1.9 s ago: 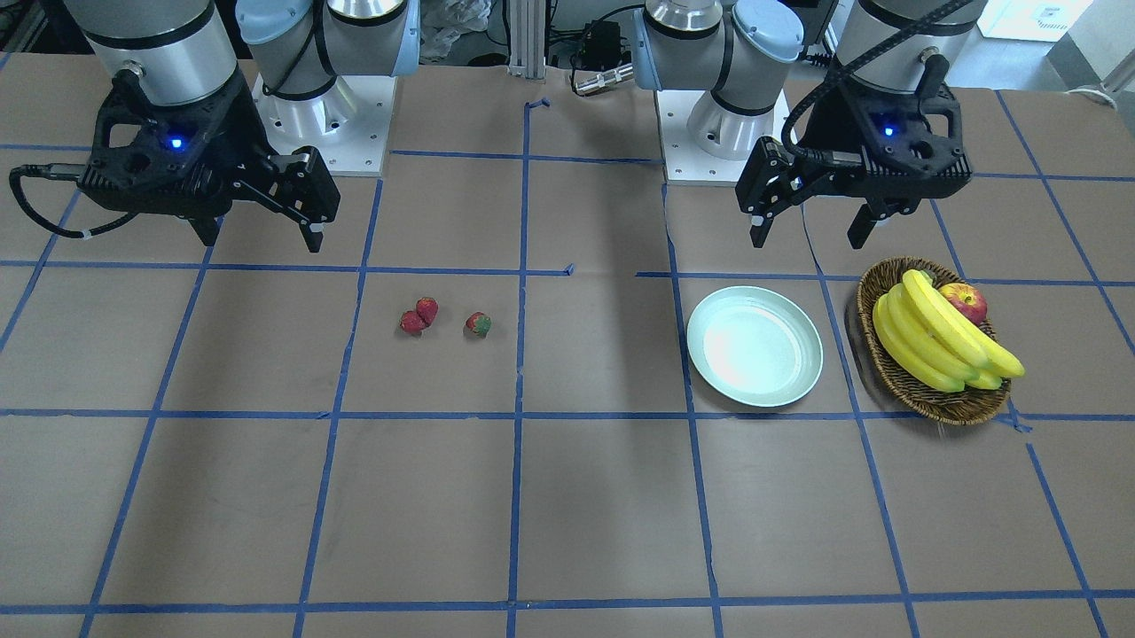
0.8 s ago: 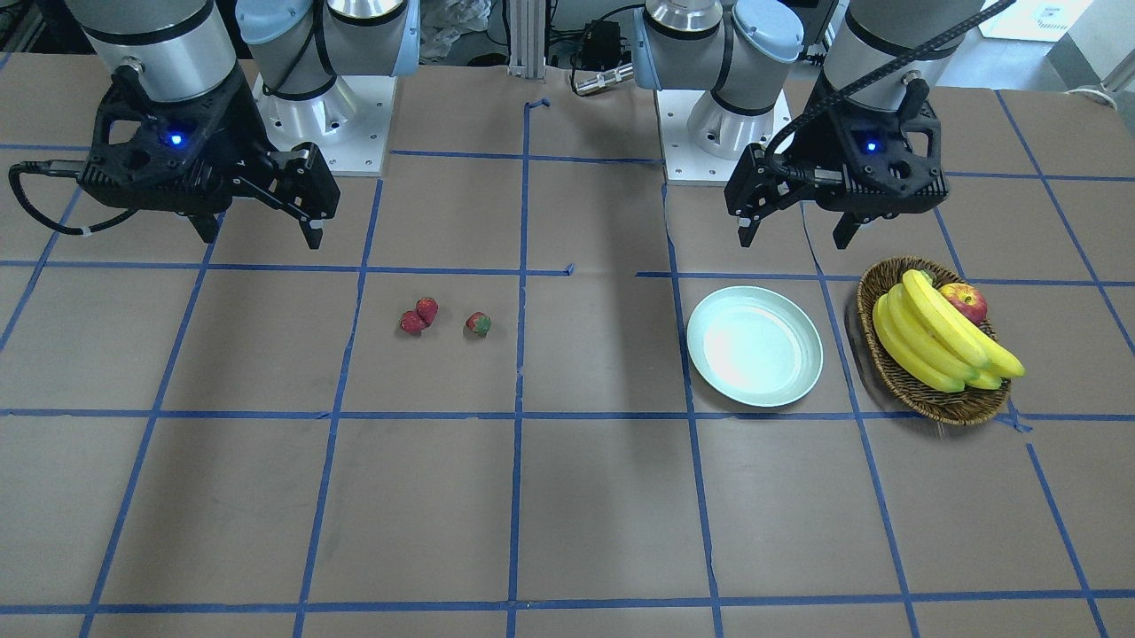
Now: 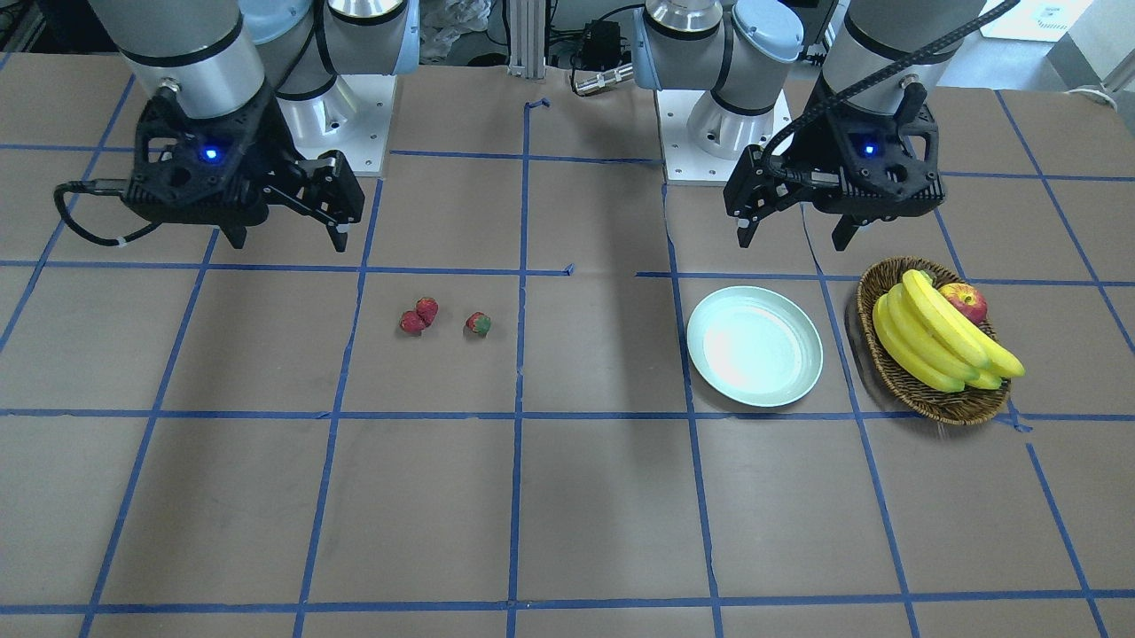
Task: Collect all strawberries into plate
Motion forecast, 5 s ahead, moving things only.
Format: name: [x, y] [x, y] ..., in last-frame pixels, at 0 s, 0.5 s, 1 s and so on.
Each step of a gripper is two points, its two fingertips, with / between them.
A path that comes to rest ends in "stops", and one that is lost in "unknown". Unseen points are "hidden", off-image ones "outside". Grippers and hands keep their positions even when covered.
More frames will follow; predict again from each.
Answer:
red strawberry with green top: [477, 324] [477, 324] [477, 324] hidden hidden hidden hidden hidden hidden hidden [599, 353]
robot's right gripper: [343, 245]/[250, 242] [434, 285]/[354, 291] [465, 318]/[398, 328] [491, 306]/[432, 320] [502, 308]/[447, 323] [488, 317]/[464, 324] [489, 325]/[470, 330] [532, 327]/[513, 332] [582, 338]/[563, 344] [587, 338]/[539, 350] [485, 329]/[421, 340]

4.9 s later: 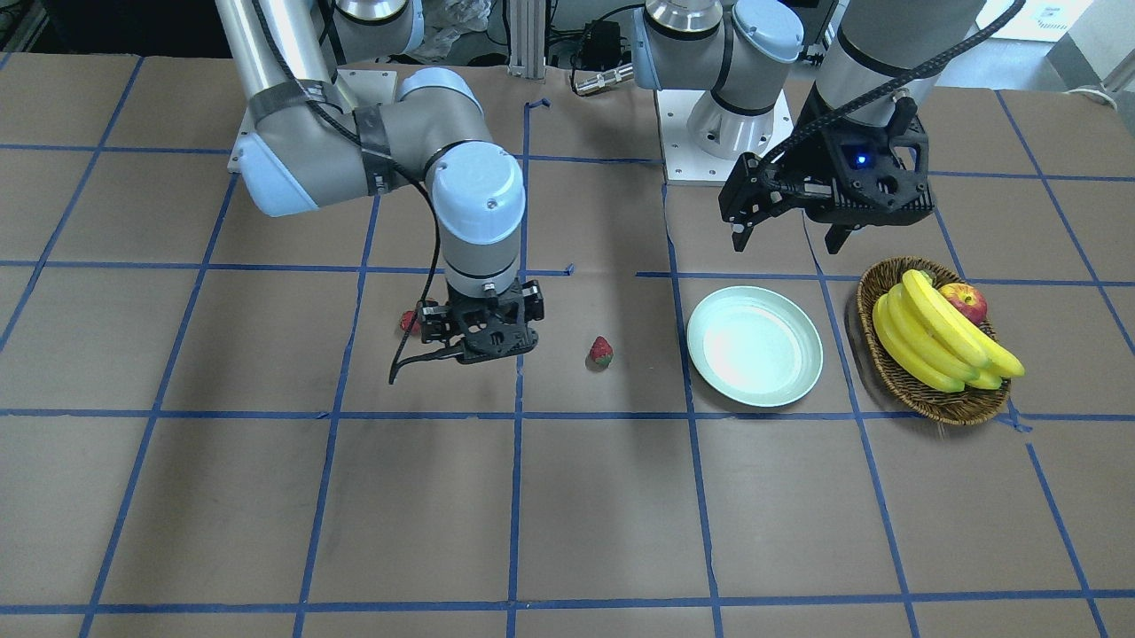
red strawberry with green top: [411, 323] hidden hidden hidden hidden hidden hidden hidden hidden hidden [575, 372]
robot's right gripper: [519, 332]/[455, 345] [415, 330]/[350, 332] [414, 338]/[353, 322] [425, 339]/[372, 318] [430, 343]/[396, 328] [423, 340]/[409, 334] [429, 356]/[414, 349] [518, 370]/[501, 367] [565, 368]/[548, 366] [575, 357]/[521, 351] [509, 314]/[448, 306]

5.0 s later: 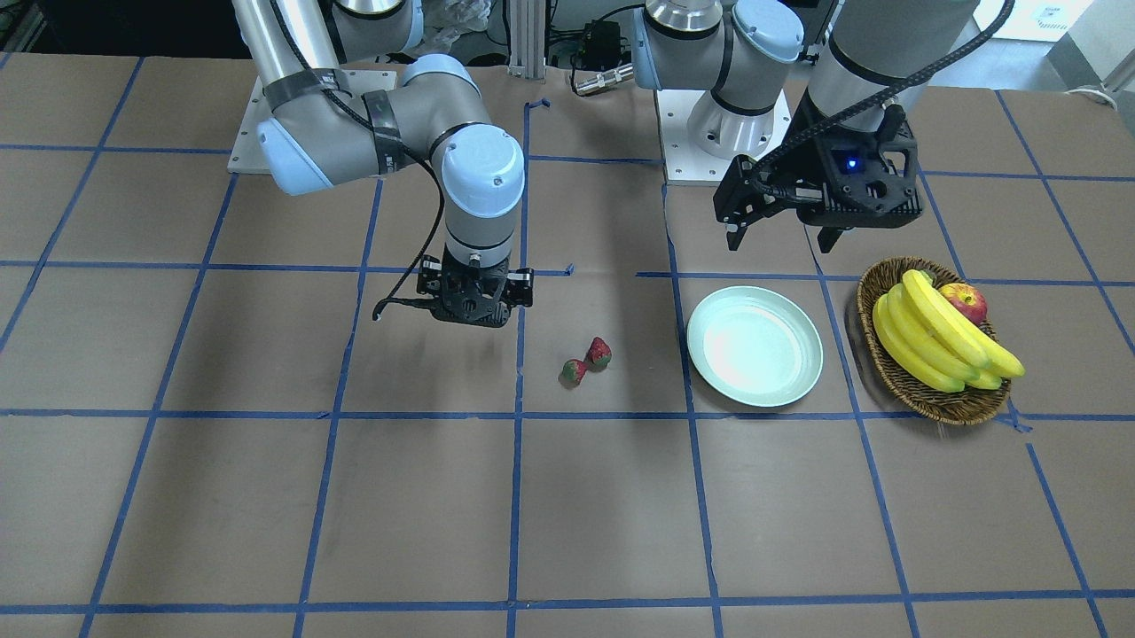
robot's right gripper: [509, 314]/[448, 306] [471, 290]/[411, 284] [468, 289]/[413, 283] [465, 293]/[422, 289] [456, 296]/[433, 294] [472, 312]/[450, 309] [534, 331]/[513, 328] [573, 332]/[552, 330] [580, 334]/[538, 330] [501, 313]/[433, 302] [358, 260]/[270, 248]

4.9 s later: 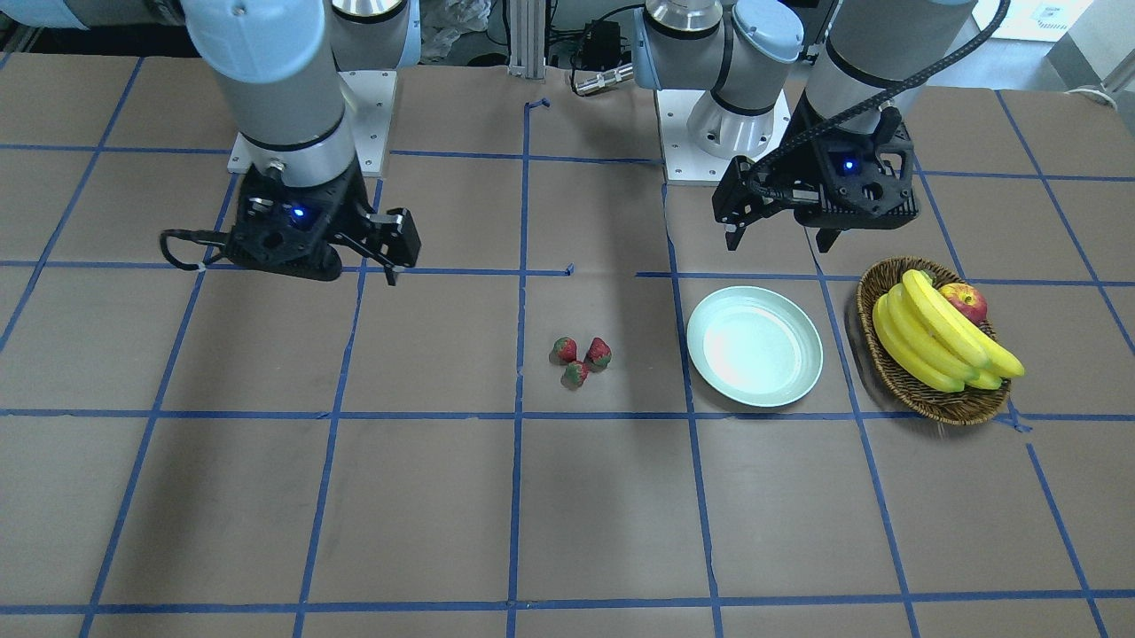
robot's left gripper: [816, 245]/[734, 244] [813, 244]/[731, 243] [813, 244]/[731, 243] [813, 243]/[731, 242] [814, 242]/[732, 241] [780, 258]/[702, 258] [695, 304]/[627, 306] [652, 328]/[593, 328] [639, 345]/[587, 343] [631, 349]/[588, 347] [619, 350]/[598, 349]
robot's right gripper: [394, 278]/[312, 265] [314, 254]/[218, 241] [330, 252]/[234, 243] [362, 248]/[270, 242] stops

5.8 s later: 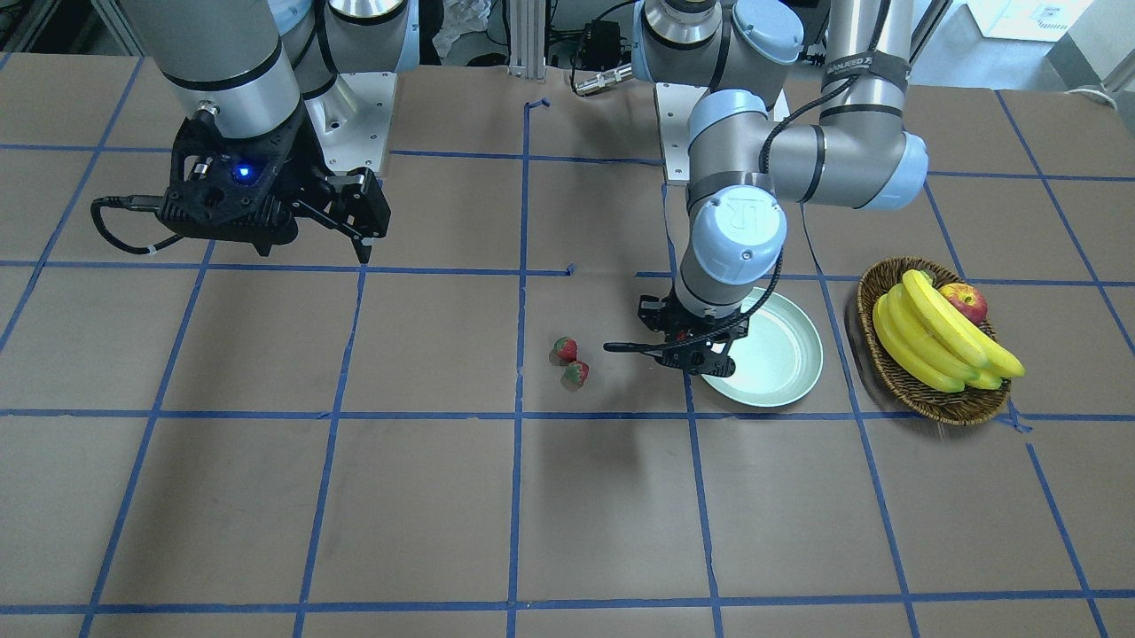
red strawberry with green top: [683, 335] [724, 335] hidden hidden [706, 333] hidden hidden hidden hidden hidden hidden
robot's left gripper: [695, 339]/[673, 335] [748, 334]/[725, 328] [759, 344]/[711, 336] [706, 362]/[644, 365] [629, 377]/[576, 382] [607, 376]/[562, 381] [595, 374]/[574, 377] [630, 376]/[608, 377] [713, 368]/[691, 368] [748, 352]/[727, 351] [755, 354]/[700, 353]

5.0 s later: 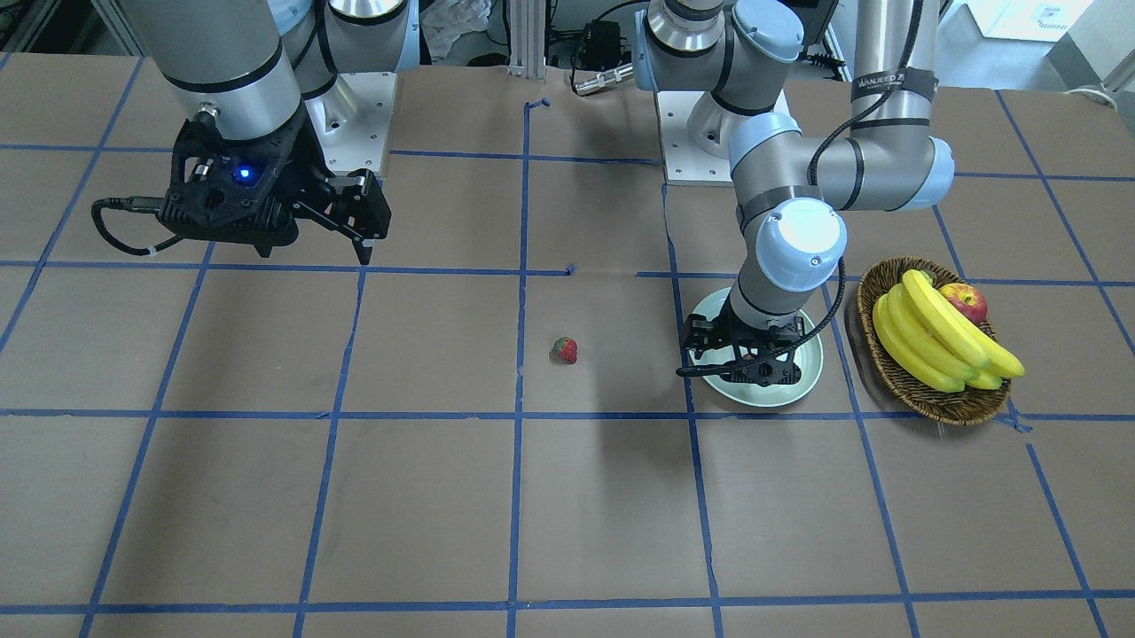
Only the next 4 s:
red strawberry with green top: [564, 349] [564, 349] [564, 349] [564, 349] [564, 349] hidden hidden hidden [773, 319]
robot's left gripper: [755, 354]/[700, 353] [681, 357]/[618, 360] [610, 345]/[552, 352] [594, 346]/[545, 355] [583, 349]/[549, 354] [583, 350]/[562, 352] [651, 334]/[629, 335] [735, 315]/[713, 313] [778, 314]/[757, 312]

